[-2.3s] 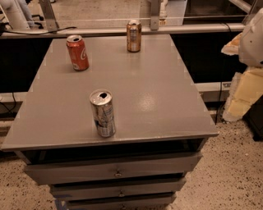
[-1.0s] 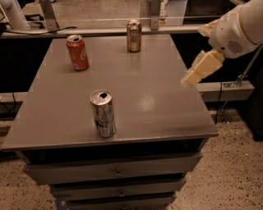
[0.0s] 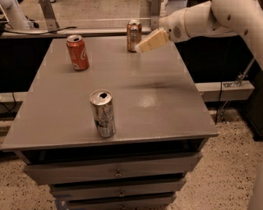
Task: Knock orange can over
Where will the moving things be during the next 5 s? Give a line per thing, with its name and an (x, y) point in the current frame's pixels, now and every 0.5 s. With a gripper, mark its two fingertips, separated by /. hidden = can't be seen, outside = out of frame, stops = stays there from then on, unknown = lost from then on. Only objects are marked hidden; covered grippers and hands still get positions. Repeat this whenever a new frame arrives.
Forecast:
orange can: (134, 36) (134, 36) (134, 36) (134, 36) (134, 36) (134, 36) (135, 35) (137, 33) (137, 30) (132, 30) (128, 30)
robot gripper: (137, 49)/(153, 24) (135, 51)/(151, 25) (131, 51)/(148, 26) (127, 50)/(144, 26) (123, 47)/(140, 25) (121, 44)/(136, 26) (127, 39)/(133, 31) (129, 37)/(136, 29) (129, 35)/(135, 25) (125, 36)/(131, 25) (121, 36)/(127, 24)

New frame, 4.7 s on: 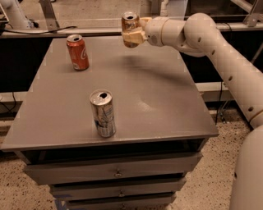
orange can: (131, 30) (127, 30) (123, 32) (126, 37) (128, 41) (133, 46) (138, 52) (142, 66) (140, 72) (138, 74) (134, 73)
robot gripper: (123, 36)/(129, 25) (120, 38)/(126, 25) (118, 43)/(121, 27) (123, 49)/(122, 32) (129, 55)/(124, 38) (135, 58)/(127, 42) (141, 63)/(132, 47) (145, 76)/(136, 61) (144, 82)/(134, 67) (141, 84)/(132, 69) (137, 83)/(128, 68)

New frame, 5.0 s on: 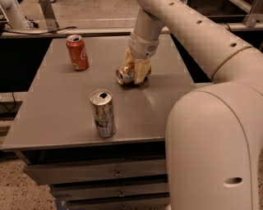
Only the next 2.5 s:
orange can: (134, 73) (137, 76) (138, 78) stops
robot gripper: (137, 83)/(128, 68) (145, 86)/(119, 56) (147, 86)/(115, 50) (150, 77)/(126, 31) (159, 63)/(143, 7) (179, 52)/(174, 2)

